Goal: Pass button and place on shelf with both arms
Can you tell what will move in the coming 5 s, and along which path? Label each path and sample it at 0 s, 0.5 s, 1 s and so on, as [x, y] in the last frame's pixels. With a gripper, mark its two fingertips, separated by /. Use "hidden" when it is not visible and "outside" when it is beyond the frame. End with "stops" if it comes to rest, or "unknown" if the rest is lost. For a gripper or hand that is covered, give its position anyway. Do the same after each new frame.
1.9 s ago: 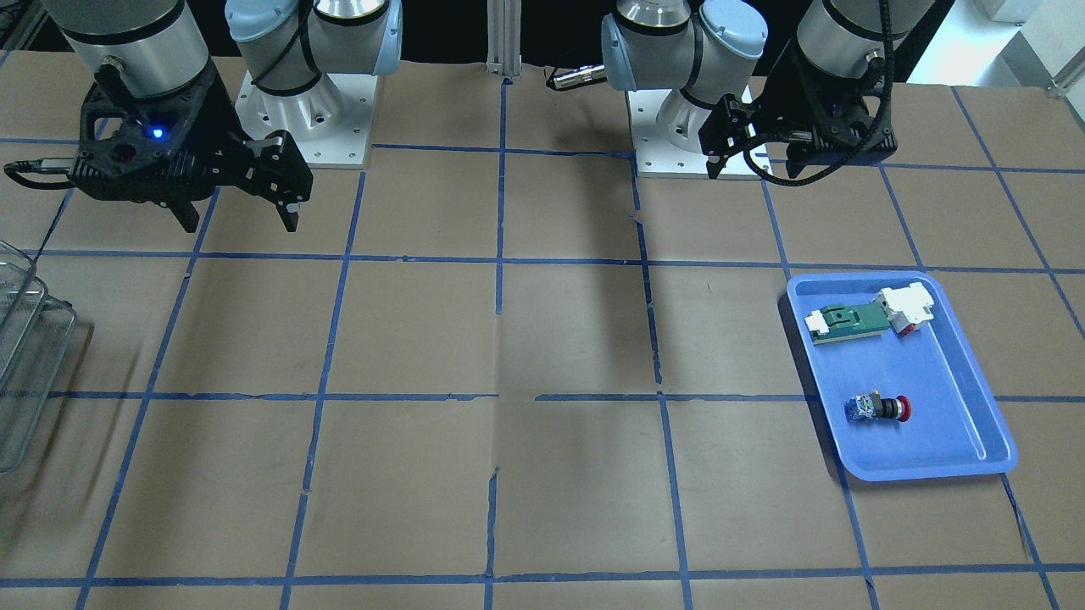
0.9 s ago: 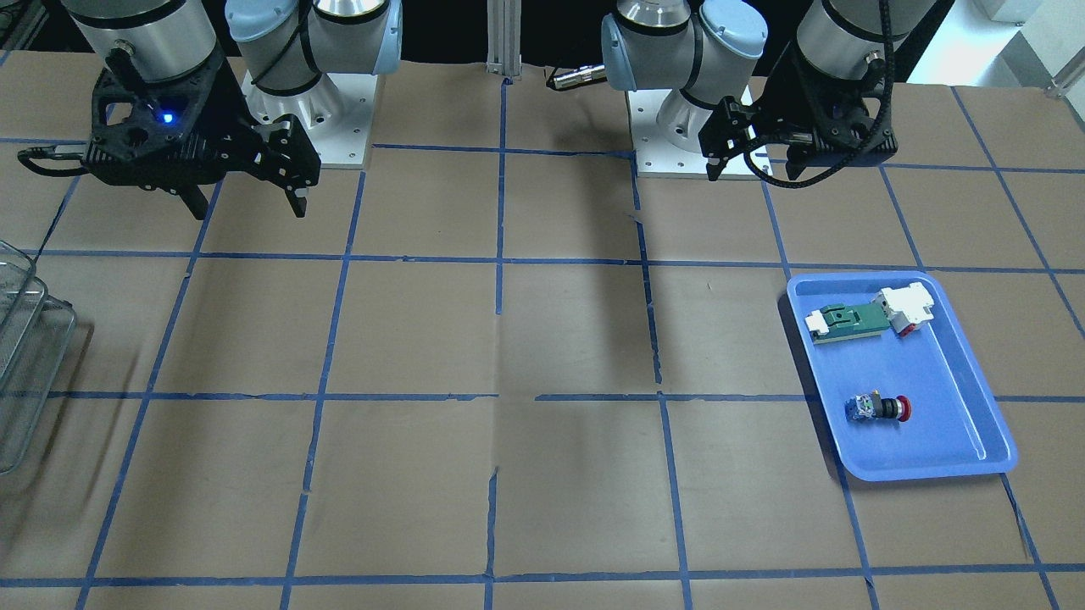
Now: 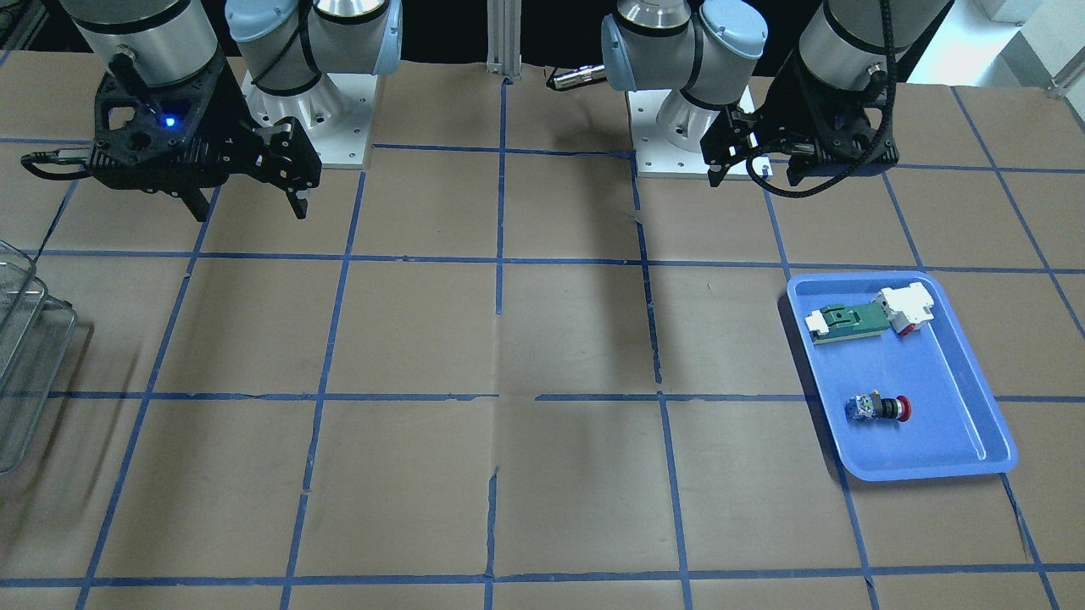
robot's left gripper: [787, 182]/[715, 183] [883, 209]/[820, 224] [990, 252]/[956, 289] [1001, 306]/[997, 358] [954, 361]/[965, 417] [911, 385]/[929, 442] [897, 385]/[915, 440] [894, 378]/[912, 433] [886, 376]/[904, 430] [885, 385]/[898, 424] [895, 392]/[903, 417]

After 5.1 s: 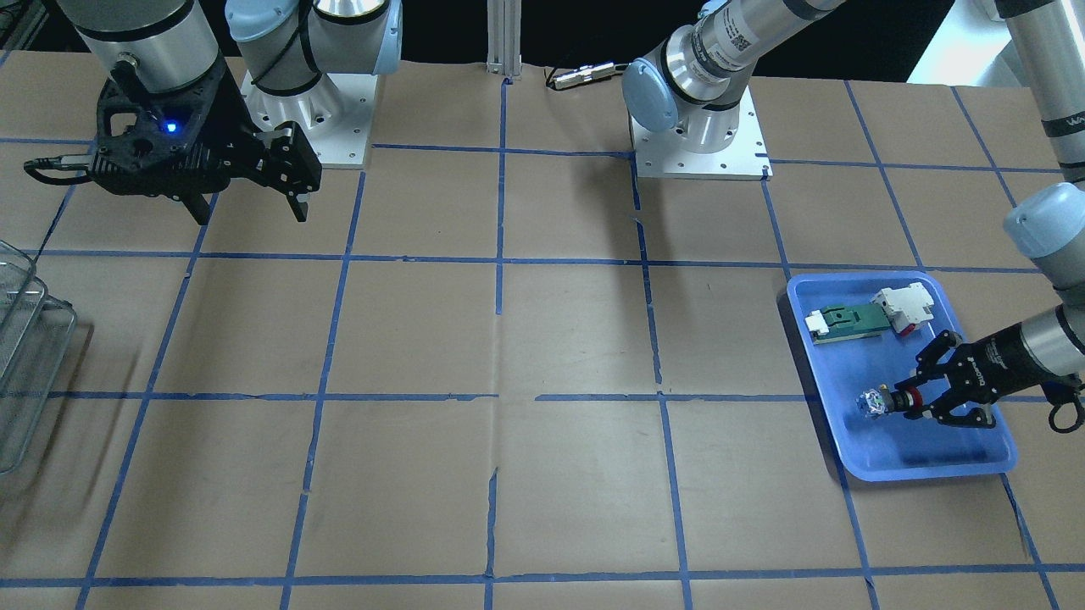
red-capped push button: [890, 400] [841, 391] [742, 367] [615, 334] [514, 306] [440, 285] [407, 274] [404, 272] stops
robot's left gripper: [897, 390]/[906, 415] [866, 385]/[873, 413] [723, 347]/[728, 380] [572, 303]/[574, 336] [482, 284]/[483, 317] [448, 271]/[447, 303] [436, 264]/[434, 296] stops
robot's right gripper: [299, 216]/[210, 218] [300, 216]/[211, 218] [302, 214]/[213, 221] [317, 202]/[233, 235] [313, 188]/[251, 248] [313, 197]/[299, 267] [336, 215]/[336, 283] [365, 210]/[355, 283] [378, 209]/[368, 282] [386, 213]/[374, 286] [400, 228]/[387, 302]

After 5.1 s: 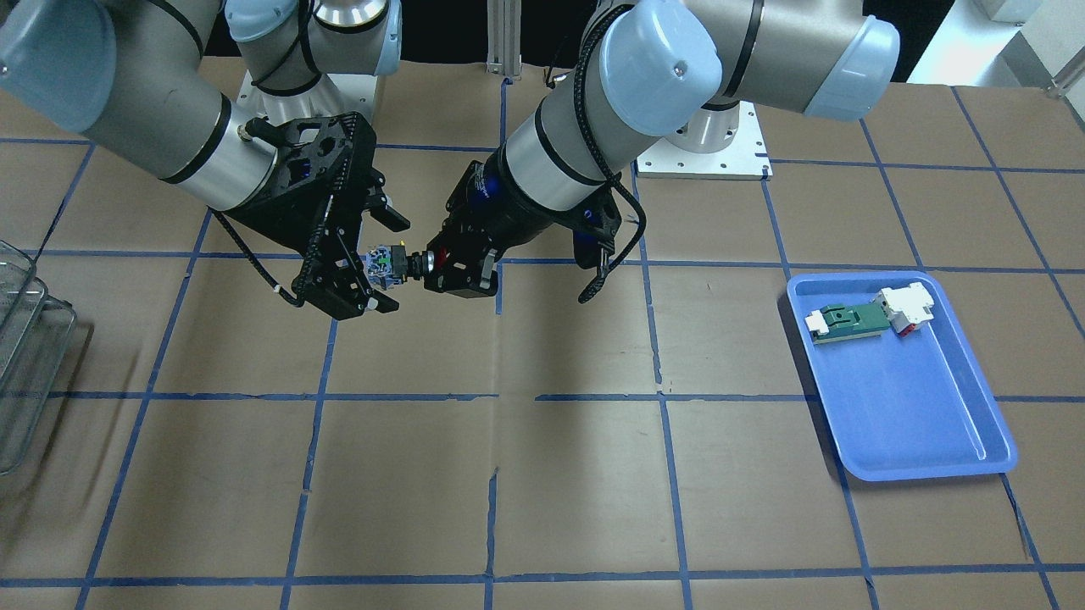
red-capped push button: [400, 266] [403, 263] [398, 263] [331, 286] [265, 308] [124, 324] [2, 334] hidden hidden hidden hidden
robot's left gripper: [434, 255]/[432, 287] [433, 254]/[431, 286] [432, 251]/[430, 283] [435, 238]/[432, 295] [461, 241]/[458, 313] [637, 313]/[627, 378] [765, 294]/[725, 341] [825, 223]/[757, 250] [819, 198]/[749, 221] [812, 198]/[735, 201] [810, 193]/[733, 193]
robot's right gripper: [404, 230]/[392, 304] [410, 244]/[403, 295] [409, 250]/[404, 286] [404, 251]/[398, 287] [310, 284]/[298, 319] [107, 316]/[86, 351] outside outside outside outside [43, 237]/outside

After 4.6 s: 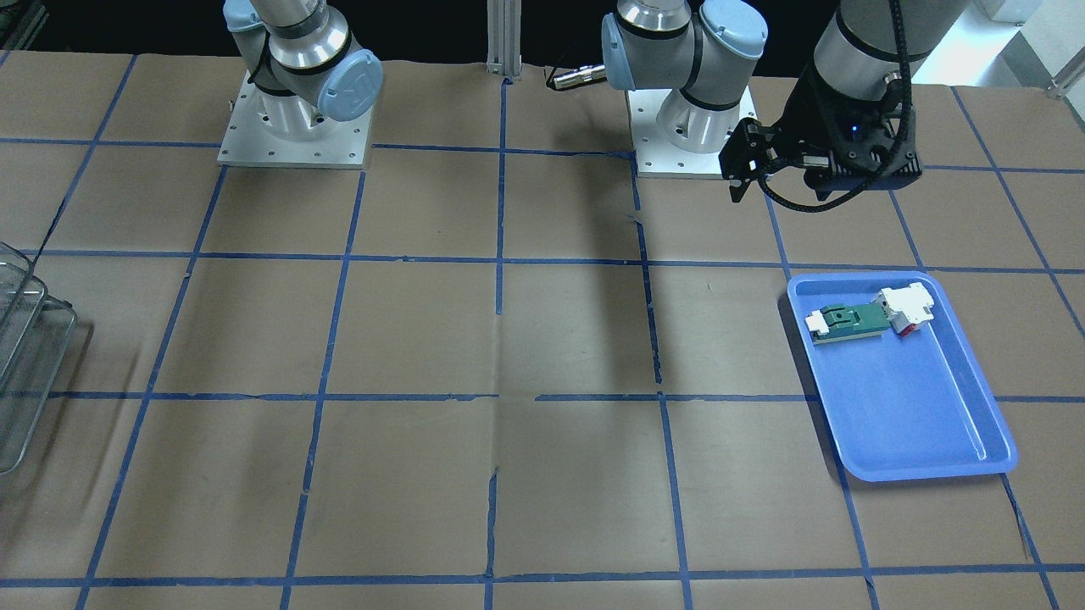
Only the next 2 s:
robot's right gripper: outside [80, 231]/[4, 296] [287, 211]/[206, 259] [311, 214]/[221, 236] [289, 207]/[198, 205]

